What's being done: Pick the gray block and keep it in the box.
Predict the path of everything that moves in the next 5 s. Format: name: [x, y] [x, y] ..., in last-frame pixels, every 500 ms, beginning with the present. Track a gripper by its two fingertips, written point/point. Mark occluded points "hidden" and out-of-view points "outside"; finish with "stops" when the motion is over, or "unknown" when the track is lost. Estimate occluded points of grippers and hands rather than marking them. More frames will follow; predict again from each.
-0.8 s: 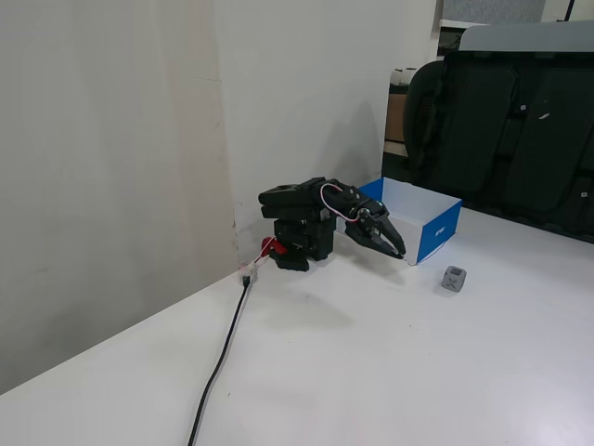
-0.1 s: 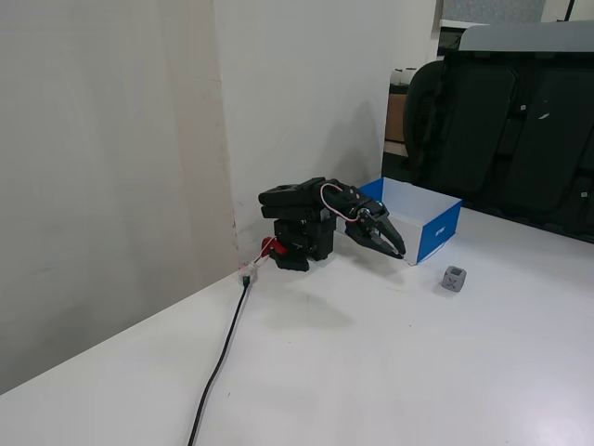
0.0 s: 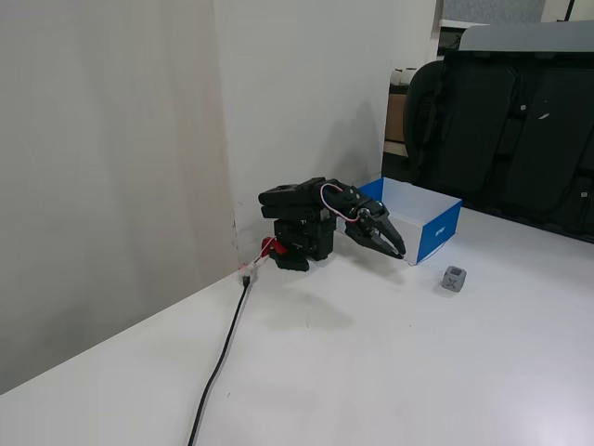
gray block: [454, 279] [454, 279] [454, 279] [454, 279] [454, 279] [450, 265] [444, 242] [435, 214] [417, 177] [411, 197] [399, 202]
black robot gripper: [403, 258]/[406, 254] [405, 256]/[407, 251] [410, 221]/[413, 216] [420, 228]/[435, 222] [432, 252]/[464, 247] [434, 253]/[468, 250] [432, 244]/[460, 241] [427, 226]/[450, 222] [413, 187]/[431, 175] [409, 196]/[423, 183] [416, 216]/[425, 206]

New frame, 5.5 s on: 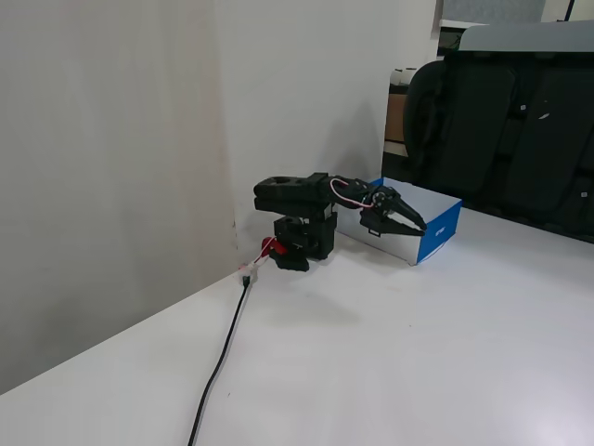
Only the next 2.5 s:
black robot gripper: [423, 235]/[426, 229] [409, 251]/[411, 245] [403, 257]/[406, 252] stops

